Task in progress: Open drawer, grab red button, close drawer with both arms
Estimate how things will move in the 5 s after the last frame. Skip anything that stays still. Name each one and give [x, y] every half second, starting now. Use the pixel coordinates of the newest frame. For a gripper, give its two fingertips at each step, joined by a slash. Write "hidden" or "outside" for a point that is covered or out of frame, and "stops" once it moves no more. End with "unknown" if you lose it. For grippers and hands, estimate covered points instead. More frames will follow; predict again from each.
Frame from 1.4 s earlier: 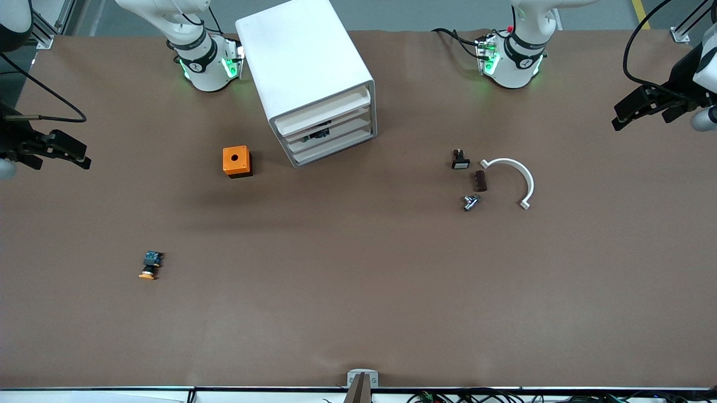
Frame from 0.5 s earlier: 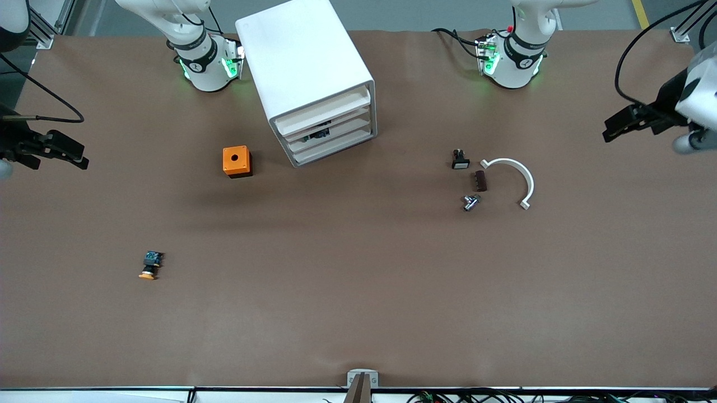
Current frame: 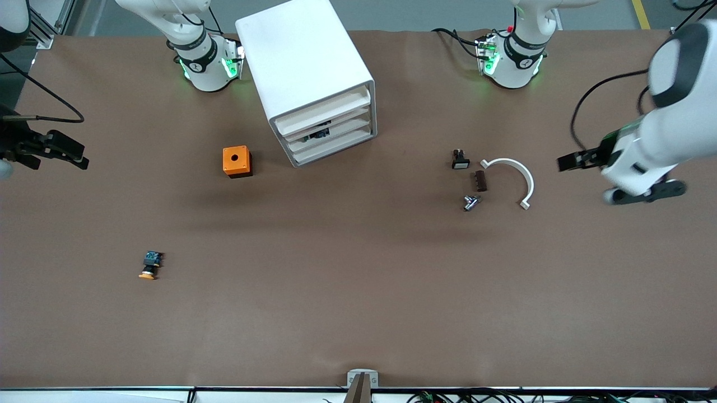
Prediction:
white drawer: [308, 95] [308, 95] [308, 95] [308, 95] [308, 95] [308, 95] [308, 95] [308, 95] [309, 98] [318, 114] [328, 132]
red push button: hidden hidden hidden hidden hidden hidden hidden hidden [318, 129] [326, 144] [336, 162]
robot's left gripper: [559, 168]/[599, 162] [497, 185]/[532, 173] [451, 184]/[479, 164] [403, 166]/[420, 140] [371, 149]/[379, 122] [357, 145]/[358, 125] [347, 134]/[344, 119] [340, 123]/[337, 111] [337, 118]/[336, 115] [347, 142]/[346, 139] [357, 161]/[356, 158]

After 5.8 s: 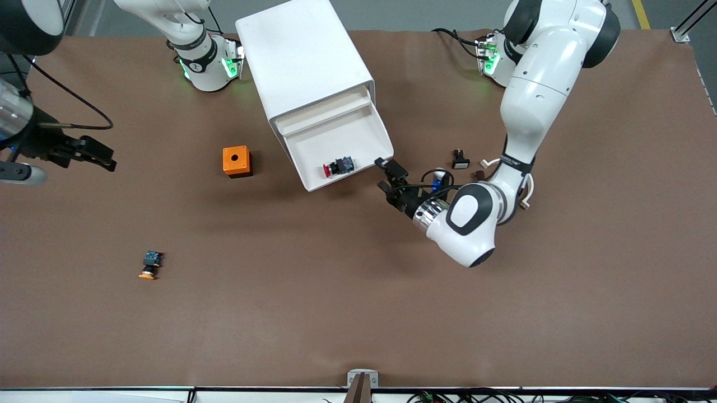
white drawer: [332, 137] [332, 137] [332, 137] [332, 137] [332, 137] [332, 137] [332, 137] [332, 137] [332, 137] [329, 133] [321, 118]
red push button: [338, 167] [338, 167] [338, 167] [338, 167] [338, 167] [338, 166] [337, 166] [321, 175] [265, 199] [205, 226] [197, 242]
robot's left gripper: [378, 181]/[375, 160] [424, 207]/[422, 180] [460, 219]/[463, 186] [484, 223]/[500, 190] [477, 228]/[499, 199] [464, 225]/[493, 204] [433, 227]/[462, 209] [400, 219]/[429, 204] [368, 203]/[398, 191] [350, 189]/[379, 177] [337, 170]/[365, 159]
robot's right gripper: [69, 164]/[112, 167] [163, 149]/[197, 166] [248, 140]/[272, 166] [308, 142]/[326, 169] [330, 142]/[346, 168] [332, 149]/[347, 173] [336, 158]/[343, 169] [329, 164]/[337, 174] [267, 189]/[278, 198] [189, 217]/[203, 221] [175, 241]/[189, 243]

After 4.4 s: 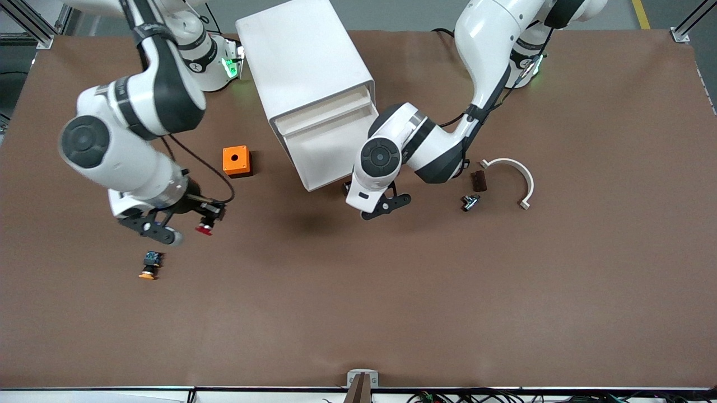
white drawer: [332, 137] [323, 122] [315, 107] [308, 95] stops
red push button: [207, 222] [199, 238] [190, 254] [184, 267] stops
robot's left gripper: [353, 189]/[382, 178] [341, 176]/[369, 165] [328, 154]/[356, 143] [321, 139]/[349, 129] [319, 135]/[347, 126] [319, 135]/[348, 129] [336, 163]/[366, 153] [385, 191]/[417, 175] [463, 204]/[499, 190] [542, 205]/[583, 196] [603, 190]/[648, 185]
robot's right gripper: [207, 210]/[221, 216] [173, 234]/[187, 236] [181, 257]/[194, 258] [179, 262]/[191, 264] [180, 264]/[192, 266] [159, 269]/[188, 273] [127, 257]/[161, 258] [84, 219]/[122, 219] [50, 174]/[93, 176] [51, 158]/[94, 161] [42, 156]/[87, 159]

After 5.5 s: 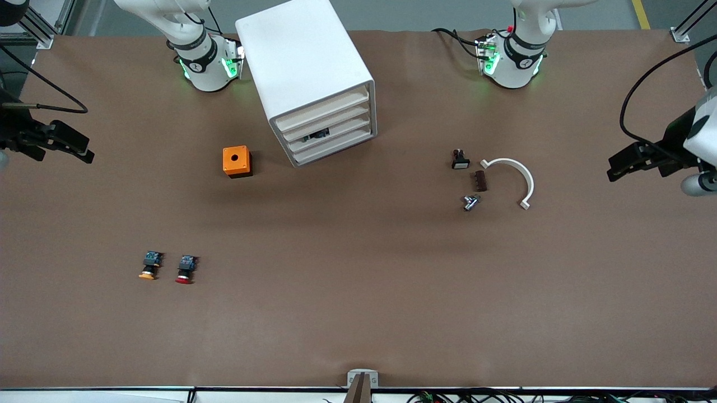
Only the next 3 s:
robot's left gripper: [611, 177]/[659, 172] [608, 153]/[657, 149] [606, 143]/[654, 139] stops

